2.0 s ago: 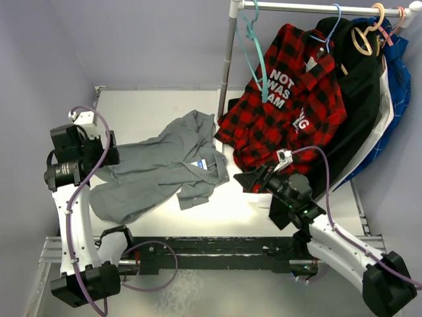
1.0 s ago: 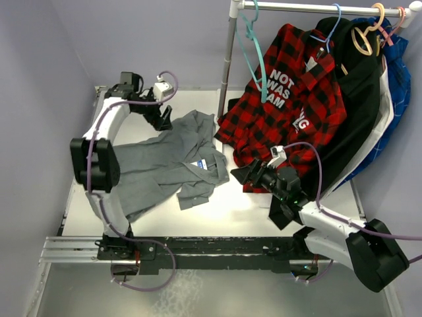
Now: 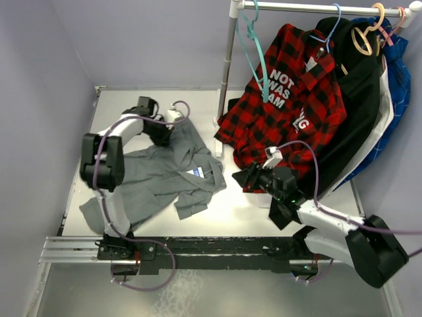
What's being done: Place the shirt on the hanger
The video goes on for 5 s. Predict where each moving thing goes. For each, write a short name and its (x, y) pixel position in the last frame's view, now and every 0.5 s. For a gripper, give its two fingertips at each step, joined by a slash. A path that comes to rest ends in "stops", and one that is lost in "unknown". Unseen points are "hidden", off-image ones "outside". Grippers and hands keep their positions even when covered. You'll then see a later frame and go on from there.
grey shirt: (158, 177) (156, 182) (152, 182) (150, 175) (153, 163) (163, 187) (162, 190) stops
robot's left gripper: (169, 145)/(169, 145) (149, 157)/(149, 157) (139, 153)/(139, 153) (130, 141)/(130, 141) (126, 115)/(126, 115) (137, 188)/(137, 188) (130, 172)/(142, 186) (156, 149)/(165, 165) (168, 160)/(175, 174) (167, 162)/(174, 175) (166, 163)/(173, 176)
robot's right gripper: (233, 175)/(242, 174) (206, 165)/(218, 160) (208, 172)/(211, 171) (218, 150)/(218, 150) (219, 125)/(219, 125) (222, 196)/(222, 196) (209, 206)/(223, 201) (210, 187)/(220, 180) (214, 189)/(220, 185) (212, 196)/(219, 191) (212, 195)/(220, 189)

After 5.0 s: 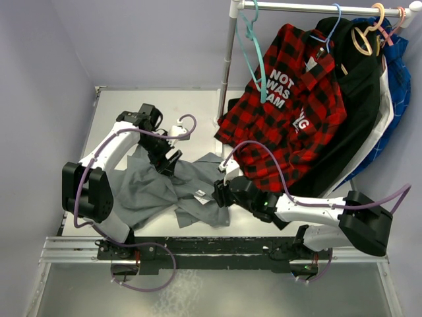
robot's left gripper: (166, 163)/(173, 177) (166, 165)/(174, 178) (166, 167)/(173, 179) (174, 169)/(180, 177) (180, 172)/(187, 182) (181, 182)/(184, 186) (187, 193)/(187, 193) (187, 184)/(193, 195) (189, 192)/(190, 194) (193, 189)/(193, 189) (191, 181)/(191, 181)
robot's right gripper: (212, 194)/(220, 189) (209, 197)/(214, 195) (219, 186)/(219, 186) (232, 181)/(232, 181) (232, 187)/(232, 187) (232, 189)/(232, 189) (232, 190)/(232, 190) (232, 191)/(232, 191) (232, 191)/(232, 191) (231, 189)/(231, 189) (229, 181)/(250, 173)

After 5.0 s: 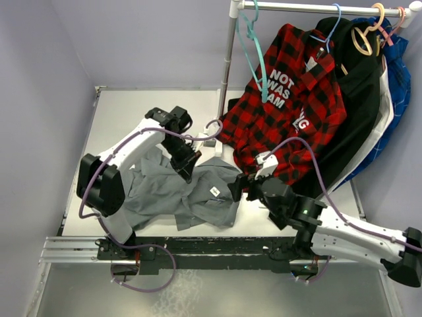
teal hanger: (255, 52) (255, 52) (255, 51) (257, 50) (270, 55) (275, 104) (265, 174) (256, 188) (249, 178) (242, 173) (224, 175)
robot's left gripper: (191, 182)/(191, 182) (191, 178)/(191, 178) (191, 176)/(191, 176) (192, 175)/(192, 175) (193, 176)/(193, 176) (194, 166)/(194, 166) (190, 153)/(190, 153) (191, 146)/(191, 146) (195, 149)/(195, 149) (199, 150)/(199, 150) (201, 152)/(201, 152)
robot's right gripper: (229, 184)/(250, 176) (261, 80)/(295, 74) (241, 62)/(269, 56) (256, 58)/(257, 58) (269, 54)/(270, 54) (286, 116)/(288, 115) (284, 191)/(285, 191) (269, 201)/(270, 201) (262, 189)/(263, 188) (255, 182)/(256, 182) (233, 184)/(233, 184)

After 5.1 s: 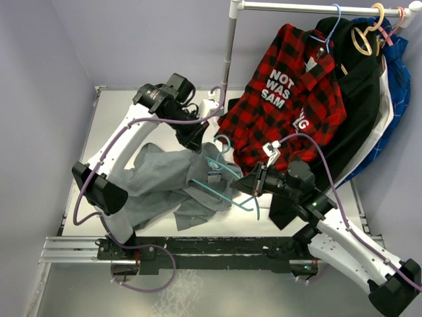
grey shirt: (170, 184) (168, 184) (167, 184) (166, 178) (167, 178) (166, 178) (165, 177) (164, 178) stops
teal hanger: (220, 176) (221, 170) (210, 168) (210, 159) (215, 162) (215, 163) (215, 163) (215, 164) (213, 167) (211, 163) (211, 168)
robot's left gripper: (201, 152)/(201, 152) (196, 160)/(196, 160) (197, 170)/(197, 170) (191, 161)/(196, 179) (186, 102)/(195, 129) (210, 108)/(206, 131) (220, 128)/(214, 143) (225, 141)/(219, 154) (219, 156)/(218, 157) (218, 147)/(213, 158) (212, 159)/(211, 162)
robot's right gripper: (231, 184)/(232, 184) (234, 177)/(235, 177) (219, 174)/(220, 174) (220, 162)/(221, 162) (227, 169)/(227, 168) (226, 170)/(227, 170) (226, 170)/(227, 170) (227, 171)/(227, 171) (227, 175)/(227, 174) (227, 170)/(228, 170) (228, 174)/(229, 173)

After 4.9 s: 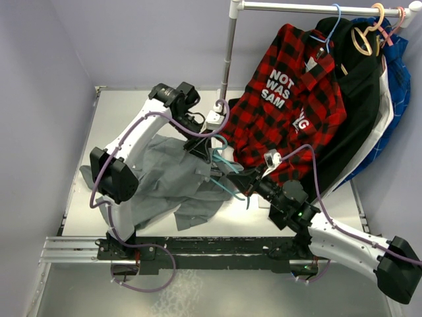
grey shirt: (164, 181) (164, 181) (168, 181) (165, 175) (164, 176) (164, 176) (164, 176) (171, 180) (180, 187) (181, 185) (182, 185)
teal hanger: (211, 168) (210, 167) (201, 160) (198, 144) (195, 147) (195, 146) (196, 145) (199, 148) (203, 161) (198, 153) (198, 149)
robot's left gripper: (213, 158)/(211, 161) (212, 158)/(211, 162) (202, 155)/(200, 159) (196, 137)/(195, 143) (195, 141)/(193, 146) (195, 140)/(194, 145) (195, 139)/(194, 144) (194, 141)/(193, 146) (189, 151)/(188, 155) (185, 145)/(185, 147) (182, 139)/(182, 141)
robot's right gripper: (228, 173)/(229, 172) (229, 172)/(230, 172) (246, 159)/(261, 150) (235, 182)/(249, 172) (223, 177)/(232, 169) (220, 177)/(228, 170) (221, 173)/(221, 173) (240, 165)/(240, 165) (251, 160)/(251, 160) stops

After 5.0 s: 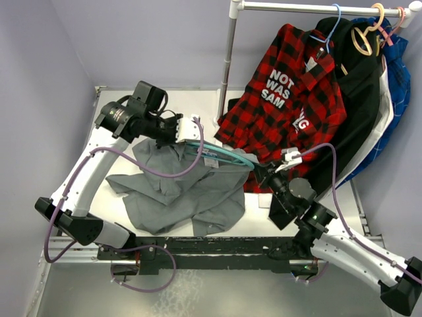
grey shirt: (182, 185) (181, 183) (183, 183) (188, 180) (190, 181) (191, 182) stops
teal hanger: (198, 149) (195, 147) (193, 145) (202, 143) (204, 143) (204, 139) (203, 138) (201, 143) stops
robot's left gripper: (183, 139)/(182, 141) (175, 134)/(175, 136) (177, 136)/(178, 138) (188, 140)/(188, 142) (188, 133)/(189, 135) (191, 129)/(192, 131) (194, 129)/(194, 130) (193, 139)/(193, 140) (194, 139)/(194, 140) stops
robot's right gripper: (253, 163)/(253, 163) (246, 156)/(246, 156) (237, 155)/(237, 155) (223, 140)/(223, 140) (219, 157)/(219, 157) (206, 160)/(206, 160) (214, 153)/(235, 143) (244, 141)/(262, 123) (243, 149)/(248, 127) (234, 148)/(236, 136) (222, 147)/(223, 138)

